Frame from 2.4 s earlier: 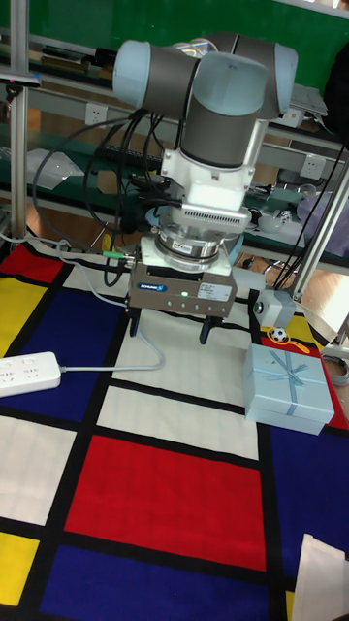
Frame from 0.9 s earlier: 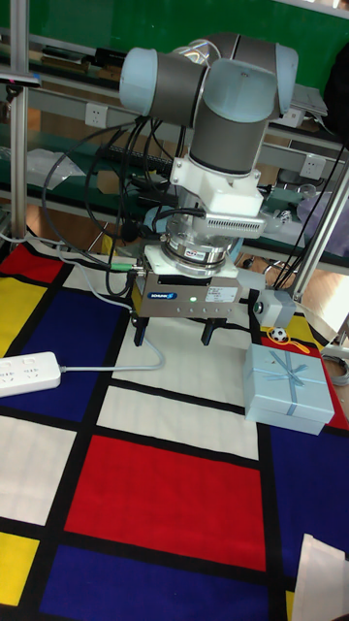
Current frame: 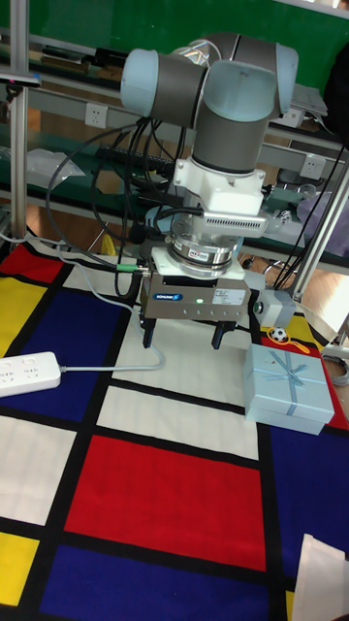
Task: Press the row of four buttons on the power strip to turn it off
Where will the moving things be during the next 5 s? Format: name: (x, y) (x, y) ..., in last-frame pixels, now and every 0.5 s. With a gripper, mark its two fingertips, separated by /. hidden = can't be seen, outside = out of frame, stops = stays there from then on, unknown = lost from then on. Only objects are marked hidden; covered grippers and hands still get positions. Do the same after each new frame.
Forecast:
robot gripper: (147, 347)/(215, 348) (147, 347)/(216, 348) (148, 348)/(217, 349) (150, 347)/(219, 347) (155, 346)/(223, 341) (144, 348)/(211, 340) (129, 350)/(196, 340) (94, 350)/(161, 339) (63, 350)/(130, 341) (57, 350)/(126, 347) (39, 351)/(109, 349)

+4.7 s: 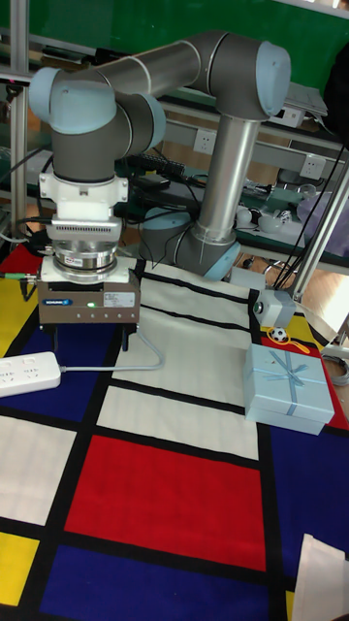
robot gripper: (55, 350)/(125, 350) (29, 351)/(99, 349) (3, 352)/(73, 349) (4, 356)/(73, 354) (7, 356)/(74, 353) (11, 354)/(77, 351) (17, 353)/(81, 350) (23, 352)/(86, 350) (25, 356)/(88, 354) (28, 360)/(89, 357) (30, 363)/(90, 359)

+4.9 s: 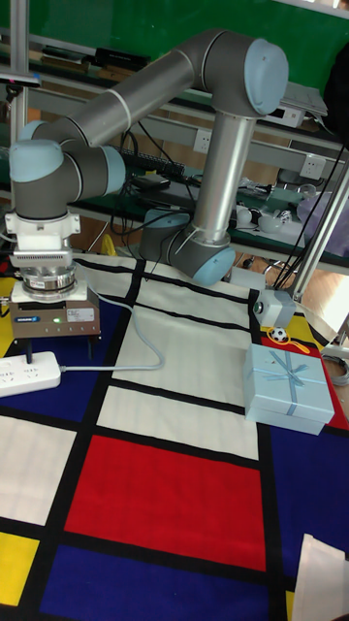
robot gripper: (29, 363)/(91, 359) (30, 363)/(87, 359) (31, 363)/(84, 359) (31, 364)/(81, 360) (28, 364)/(75, 361) (26, 365)/(69, 361) (25, 365)/(66, 361) (26, 363)/(67, 360) stops

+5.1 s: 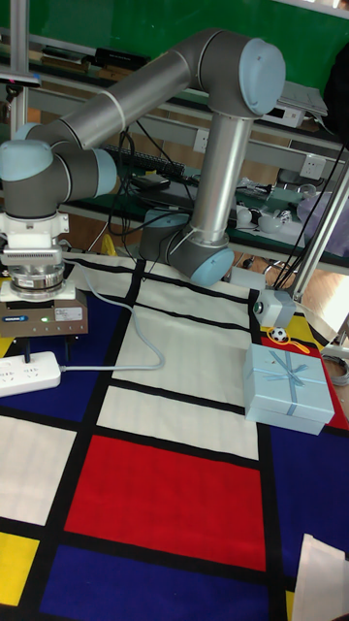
robot gripper: (27, 362)/(68, 359) (27, 358)/(68, 355) (28, 354)/(69, 352) (25, 354)/(66, 351) (16, 360)/(59, 356) (9, 365)/(53, 360) (6, 365)/(56, 359) (3, 366)/(58, 359) (4, 366)/(58, 359) (4, 366)/(59, 359) (3, 360)/(57, 354)

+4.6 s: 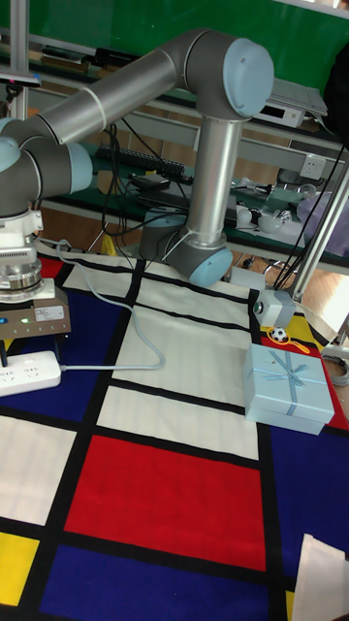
robot gripper: (4, 366)/(59, 359) (2, 359)/(57, 352) (1, 357)/(53, 350) (0, 362)/(45, 354) (0, 366)/(38, 359) (0, 367)/(37, 359) (0, 368)/(35, 360) (0, 368)/(37, 359) (0, 368)/(37, 360) (0, 369)/(36, 361) (0, 365)/(34, 357)

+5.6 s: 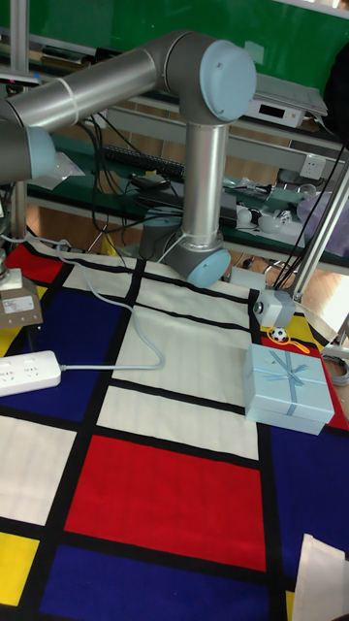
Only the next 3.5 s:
robot gripper: (0, 360)/(32, 350) (0, 365)/(23, 355) (0, 371)/(14, 360) (0, 373)/(12, 362) (0, 369)/(13, 359) (0, 366)/(15, 356) (0, 365)/(22, 356) (0, 368)/(34, 361)

